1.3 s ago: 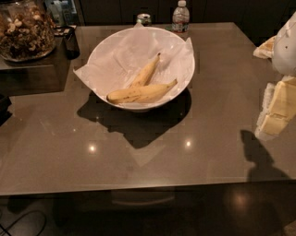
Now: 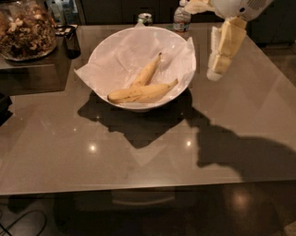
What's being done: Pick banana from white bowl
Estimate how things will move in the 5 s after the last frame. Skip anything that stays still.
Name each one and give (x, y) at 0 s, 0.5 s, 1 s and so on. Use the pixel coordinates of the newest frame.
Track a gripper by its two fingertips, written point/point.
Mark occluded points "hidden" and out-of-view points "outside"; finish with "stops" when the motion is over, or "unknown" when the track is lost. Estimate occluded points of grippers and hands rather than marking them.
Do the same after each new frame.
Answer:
white robot gripper with padded fingers: (186, 9)/(212, 77) (169, 18)/(191, 74) (153, 26)/(170, 70) (141, 35)/(155, 70) (140, 43)/(154, 77) (139, 52)/(153, 85) (141, 56)/(154, 87) (141, 61)/(154, 92) (142, 64)/(154, 94) stops

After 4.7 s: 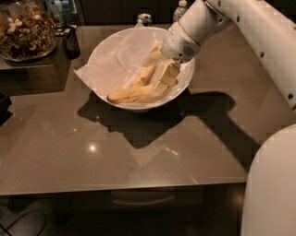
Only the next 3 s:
yellow spotted banana: (141, 93) (141, 93) (141, 93) (141, 93) (140, 90) (138, 86) (136, 82)
white robot gripper with padded fingers: (144, 65)/(154, 94) (143, 67)/(154, 96) (144, 71)/(155, 99) (144, 81)/(152, 100) (146, 81)/(152, 97) (148, 77)/(154, 92) (151, 72)/(156, 87)

